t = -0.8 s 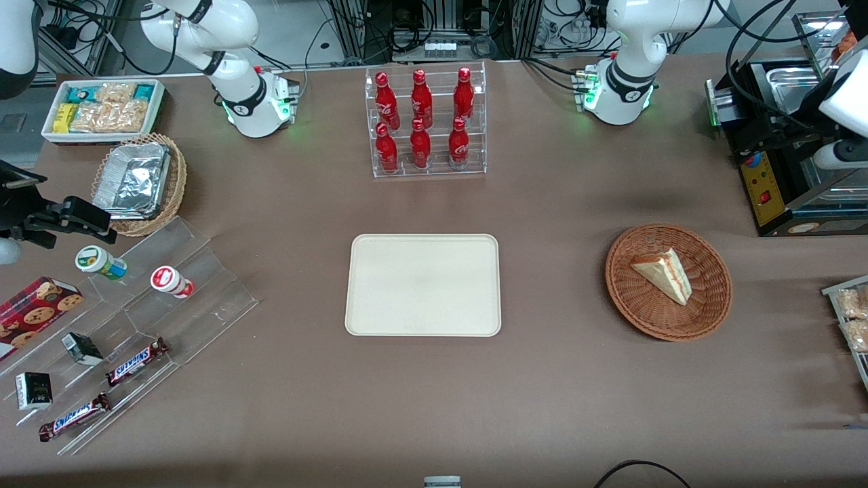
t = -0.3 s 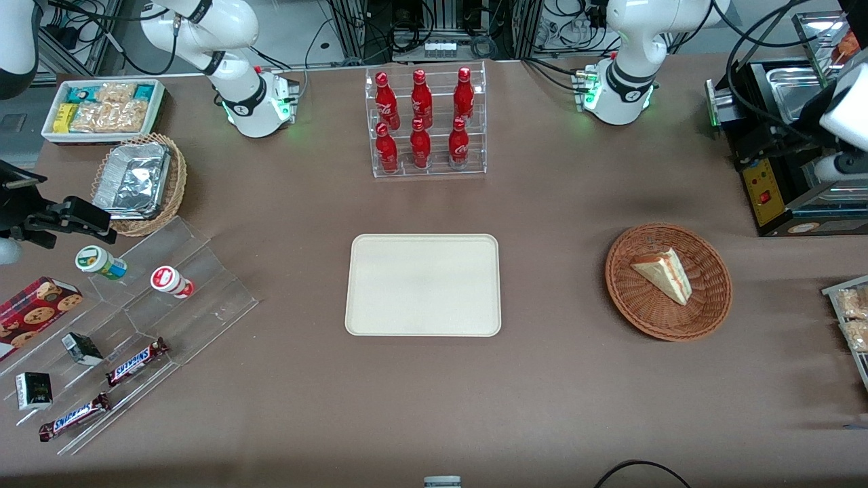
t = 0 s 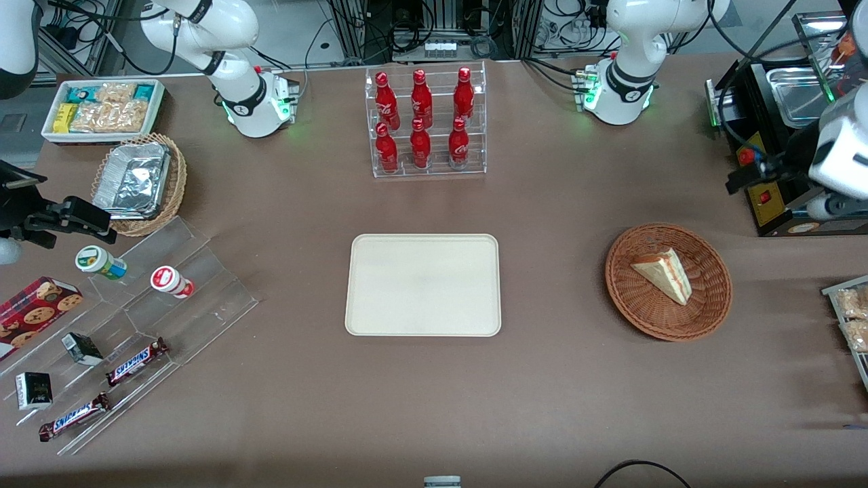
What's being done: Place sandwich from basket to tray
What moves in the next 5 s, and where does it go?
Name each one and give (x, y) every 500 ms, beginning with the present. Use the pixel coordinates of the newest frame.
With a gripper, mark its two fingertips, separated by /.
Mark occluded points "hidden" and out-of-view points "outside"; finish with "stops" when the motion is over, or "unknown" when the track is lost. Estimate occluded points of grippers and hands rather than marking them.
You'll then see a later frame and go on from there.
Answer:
triangular sandwich: (665, 275) (665, 275) (665, 275) (665, 275) (663, 273) (658, 264) (653, 256) (622, 254) (526, 271) (471, 287) (457, 287)
gripper: (731, 188)/(781, 175) (706, 244)/(736, 214) (681, 260)/(701, 230) (672, 269)/(689, 238) (662, 273)/(677, 243) (658, 275)/(670, 251) (659, 266)/(665, 257) (616, 229)/(624, 223) (511, 242)/(517, 240) (465, 269)/(471, 268) (454, 268)/(461, 267)

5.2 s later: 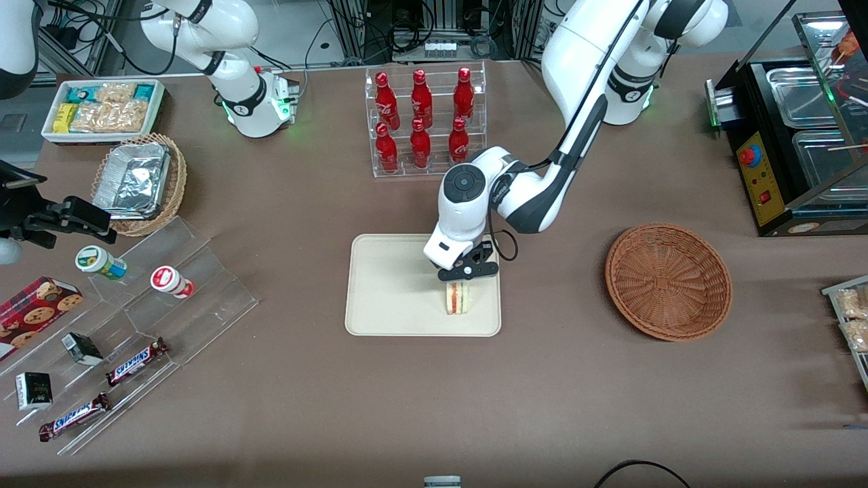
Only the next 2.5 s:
gripper: (449, 270)/(469, 267) (456, 249)/(497, 239) (541, 195)/(590, 179) (657, 187)/(710, 170) (732, 187)/(787, 173) (726, 187)/(782, 175)

